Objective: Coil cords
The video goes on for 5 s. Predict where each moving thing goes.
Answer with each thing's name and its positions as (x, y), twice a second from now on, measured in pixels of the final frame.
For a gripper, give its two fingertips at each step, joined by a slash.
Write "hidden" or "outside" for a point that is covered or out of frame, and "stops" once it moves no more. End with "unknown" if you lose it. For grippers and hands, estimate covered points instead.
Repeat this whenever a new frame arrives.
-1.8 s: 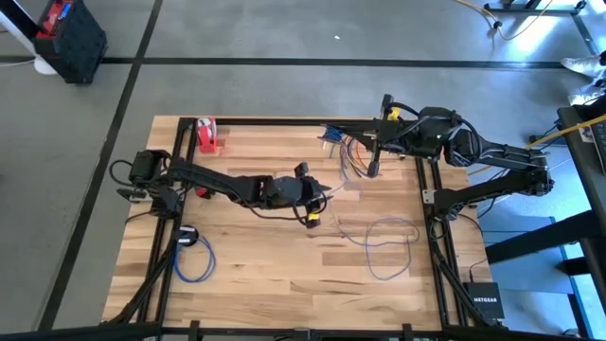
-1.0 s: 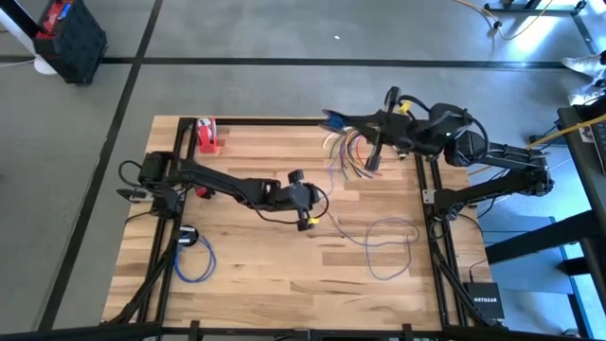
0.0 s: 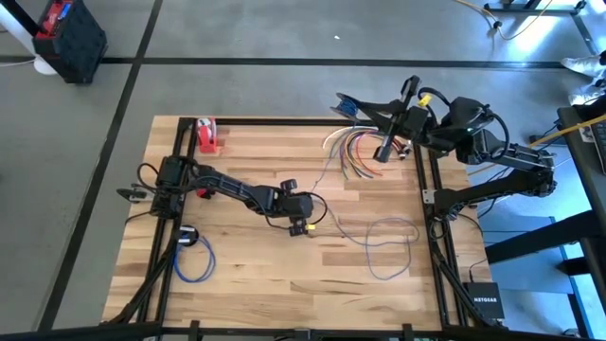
blue spool: (347, 108) (347, 108) (344, 116) (327, 144) (326, 161) (326, 171) (327, 171) (332, 178) (330, 176) (325, 170) (320, 163)
robot's left gripper: (304, 205)/(305, 210) (292, 204)/(294, 213) (307, 199)/(308, 210) (327, 178)/(329, 190) (330, 187)/(331, 198) (337, 190)/(338, 201) (342, 192)/(342, 200) (323, 182)/(323, 182) (302, 173)/(302, 174) (312, 178)/(312, 178) (332, 180)/(333, 181)
robot's right gripper: (358, 103)/(358, 103) (358, 104)/(358, 103) (354, 111)/(354, 111) (335, 139)/(335, 138) (332, 166)/(332, 166) (333, 167)/(333, 167) (335, 166)/(335, 166) (339, 173)/(339, 173) (337, 172)/(337, 172) (330, 163)/(330, 163) (325, 162)/(325, 161)

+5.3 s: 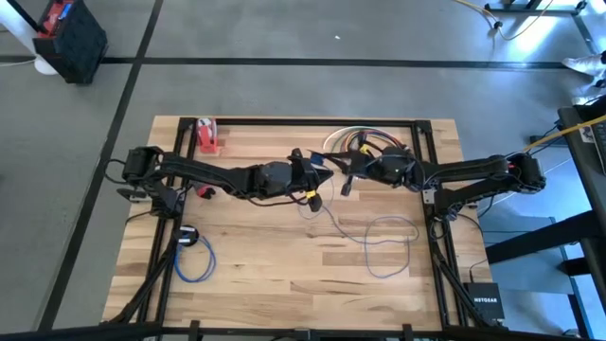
blue spool: (317, 159) (323, 143) (324, 141) (324, 142) (325, 143) (324, 146) (324, 152) (329, 165) (327, 173) (311, 164) (305, 157)
robot's left gripper: (333, 177)/(333, 177) (333, 178)/(333, 179) (331, 181)/(331, 182) (319, 186)/(321, 193) (328, 183)/(330, 193) (332, 175)/(335, 184) (328, 178)/(329, 179) (304, 174)/(304, 174) (300, 172)/(300, 172) (317, 178)/(317, 178) (324, 178)/(324, 178)
robot's right gripper: (323, 156)/(323, 155) (326, 143)/(326, 143) (334, 138)/(334, 137) (334, 138)/(334, 137) (334, 138)/(334, 138) (333, 139)/(334, 138) (332, 146)/(332, 146) (337, 162)/(337, 162) (333, 167)/(333, 166) (313, 160)/(313, 159) (311, 152)/(312, 151)

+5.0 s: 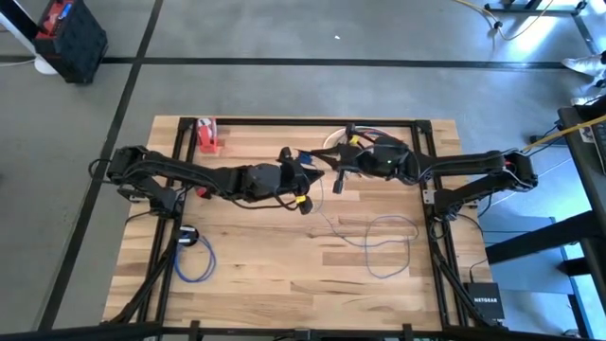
blue spool: (305, 157) (309, 153) (314, 149) (321, 139) (328, 151) (329, 161) (312, 156) (295, 151) (301, 137) (307, 123) (311, 124)
thin grey cord: (366, 233) (367, 231) (368, 230) (366, 226) (359, 222) (344, 214) (344, 216) (343, 218) (343, 212) (344, 207) (342, 204)
robot's left gripper: (324, 178)/(324, 178) (324, 178)/(325, 178) (325, 179)/(325, 179) (324, 180)/(324, 180) (308, 170)/(308, 170) (291, 156)/(291, 156) (301, 159)/(301, 159) (313, 169)/(313, 169) stops
robot's right gripper: (311, 152)/(312, 151) (313, 149)/(313, 148) (324, 143)/(324, 142) (335, 124)/(335, 123) (338, 146)/(337, 146) (335, 156)/(335, 156) (311, 148)/(311, 147) (301, 143)/(301, 142) (313, 129)/(313, 129) (320, 115)/(320, 114) (330, 100)/(330, 99)

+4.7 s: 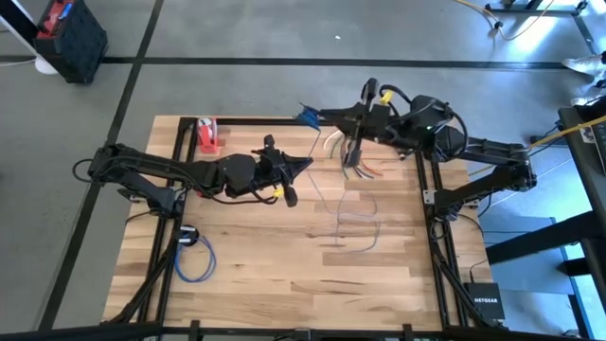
blue spool: (309, 117) (313, 129) (317, 141) (319, 157) (301, 149) (288, 141) (283, 132) (293, 117) (312, 99) (328, 91) (337, 120)
thin grey cord: (344, 206) (340, 203) (335, 201) (325, 198) (324, 201) (323, 202) (321, 199) (321, 194) (322, 189) stops
robot's left gripper: (315, 166)/(315, 166) (317, 156)/(317, 157) (301, 149)/(301, 149) (285, 143)/(285, 143) (291, 146)/(291, 146) (300, 153)/(300, 153) (301, 151)/(301, 151) (302, 150)/(302, 151) (313, 161)/(313, 161) (307, 180)/(307, 180) (305, 191)/(305, 191)
robot's right gripper: (325, 108)/(325, 107) (331, 101)/(331, 100) (330, 138)/(330, 137) (329, 157)/(329, 156) (300, 142)/(300, 142) (291, 133)/(291, 133) (292, 122)/(293, 122) (297, 109)/(297, 109) (311, 85)/(311, 84) (349, 82)/(349, 81) (367, 113)/(367, 113)

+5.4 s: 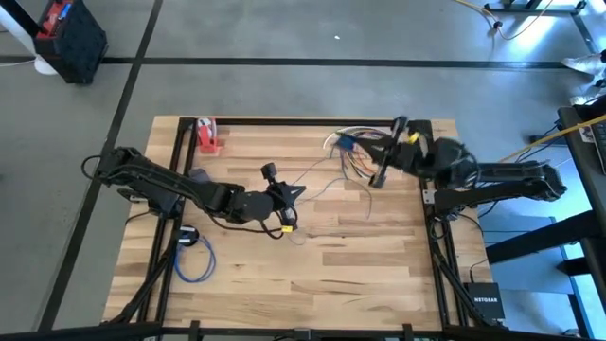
blue spool: (345, 143) (342, 160) (341, 162) stops
robot's left gripper: (305, 189)/(305, 189) (299, 185)/(300, 186) (294, 204)/(296, 212) (325, 190)/(327, 199) (332, 193)/(333, 201) (331, 192)/(332, 200) (331, 194)/(331, 202) (331, 194)/(331, 203) (331, 194)/(332, 202) (331, 189)/(332, 197) (330, 194)/(330, 196)
robot's right gripper: (356, 138)/(356, 138) (351, 157)/(351, 157) stops

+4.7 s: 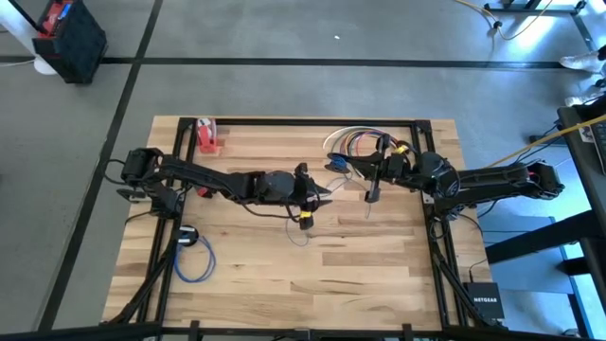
blue spool: (338, 163) (338, 166) (337, 174) (326, 168) (319, 158) (312, 148) (312, 143) (327, 135) (332, 136) stops
robot's left gripper: (331, 192)/(332, 200) (325, 191)/(325, 192) (301, 175)/(301, 175) (303, 162)/(303, 162) (323, 174)/(323, 174) (332, 181)/(332, 181) (331, 183)/(331, 183) (327, 183)/(327, 183) (319, 182)/(321, 193) (311, 176)/(313, 190) (318, 173)/(320, 186)
robot's right gripper: (347, 158)/(348, 158) (347, 160)/(347, 160) (345, 168)/(345, 168) (334, 163)/(335, 163) (326, 155)/(326, 154) (321, 145)/(322, 144) (321, 140)/(321, 139) (338, 132)/(338, 132) (344, 133)/(344, 132) stops

